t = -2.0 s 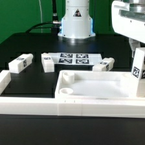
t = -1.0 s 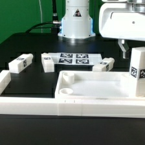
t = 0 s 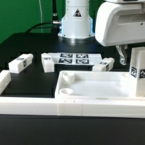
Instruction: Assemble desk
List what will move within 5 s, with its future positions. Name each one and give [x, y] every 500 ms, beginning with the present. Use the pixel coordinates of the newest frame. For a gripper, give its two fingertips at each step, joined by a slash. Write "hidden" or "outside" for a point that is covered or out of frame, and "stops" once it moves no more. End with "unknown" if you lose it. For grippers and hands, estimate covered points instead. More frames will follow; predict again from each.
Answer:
gripper: [128, 62]/outside [135, 61]/outside [135, 61]/outside [133, 61]/outside [134, 60]/outside [137, 60]/outside [141, 59]/outside [138, 58]/outside [133, 59]/outside [128, 59]/outside [130, 61]/outside

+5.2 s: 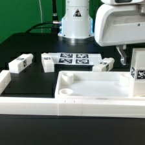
gripper: [128, 63]/outside [135, 62]/outside [133, 62]/outside [132, 61]/outside [133, 61]/[144, 63] [131, 59]/outside [126, 59]/outside [124, 61]/outside [128, 61]/outside [129, 63]/outside [136, 62]/outside

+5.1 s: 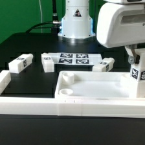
white desk leg: [139, 74] [139, 74] [135, 74] [130, 73] [128, 73] stops
white desk top: [100, 87] [100, 87] [97, 86] [94, 85] [92, 85] stops
gripper: [136, 62]/outside [134, 61]/outside [130, 61]/[144, 62] [121, 60]/[135, 63] [114, 44]/[144, 47] [111, 38]/[142, 40] [110, 37]/[140, 38] [96, 32]/[123, 33] [88, 40]/[113, 41] [86, 49]/[109, 51] [82, 51]/[105, 53]

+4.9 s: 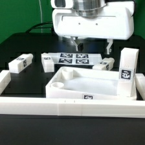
gripper: [82, 50]/[105, 52] [83, 51]/[105, 54] [81, 52]/[102, 55] [84, 54]/[105, 57] [89, 54]/[110, 58] [91, 60]/[112, 64] [91, 62]/[112, 66] [89, 65]/[110, 68] [89, 66]/[110, 69] [89, 66]/[109, 69] [94, 66]/[104, 68]

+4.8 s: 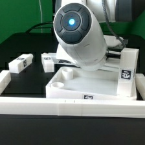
white desk leg: hidden [99, 63] [98, 56] [98, 49] [100, 44] [103, 49] [105, 43] [96, 47] [89, 48] [65, 53] [58, 54]
gripper: [90, 66]/[107, 69] [95, 65]/[104, 66] [94, 51]/[104, 52] [94, 50]/[104, 51] [94, 39]/[106, 39] [96, 42]/[109, 41] [98, 31]/[112, 30] [89, 33]/[103, 33] [81, 34]/[95, 33] [59, 37]/[72, 37] [53, 39]/[66, 39]

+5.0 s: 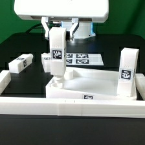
white desk leg: [58, 54] [51, 55] [52, 54] [54, 55] [57, 58] [59, 61] [58, 66] [57, 67] [55, 66] stops
gripper: [53, 39]/[66, 39] [47, 38]/[60, 39] [46, 38]/[59, 39] [48, 39]/[61, 40] [51, 43]/[64, 44] [55, 46]/[67, 47] [54, 51]/[66, 52] [52, 51]/[65, 53] [45, 46]/[73, 49] [42, 33]/[71, 34] [47, 39]/[76, 39]

